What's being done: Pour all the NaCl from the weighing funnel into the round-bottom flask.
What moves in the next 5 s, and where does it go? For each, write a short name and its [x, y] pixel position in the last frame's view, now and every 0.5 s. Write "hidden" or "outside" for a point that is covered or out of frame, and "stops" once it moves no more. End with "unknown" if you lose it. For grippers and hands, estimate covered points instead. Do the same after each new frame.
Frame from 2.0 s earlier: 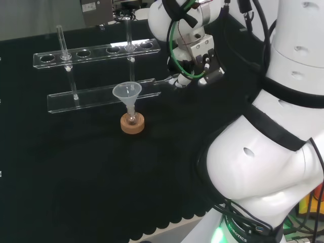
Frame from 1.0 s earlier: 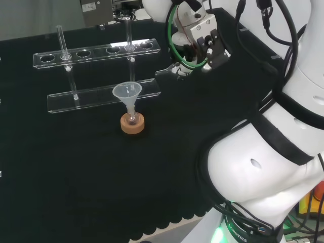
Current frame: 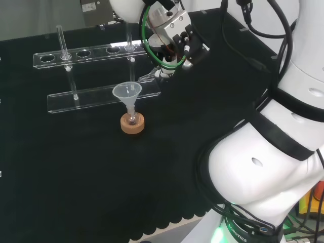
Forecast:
glass weighing funnel: [152, 75] [148, 76] [143, 77] [138, 64] [144, 71] [145, 77] [144, 77] [143, 77] hidden hidden hidden
robot's hand: [166, 74] [163, 75] [157, 75] [150, 61] [159, 64] [159, 72] [158, 71] [157, 69] [157, 68] [155, 67] [155, 65]

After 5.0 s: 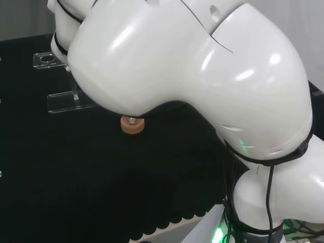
robot's hand: [155, 65] [154, 64] [154, 63] [152, 63] [151, 63] [149, 62] [148, 61] stops

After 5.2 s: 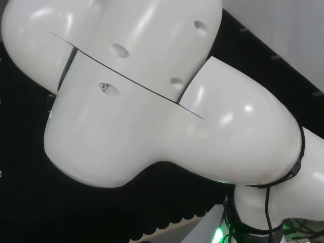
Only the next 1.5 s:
robot's hand: [147, 59] [149, 58] [150, 58] [155, 56]

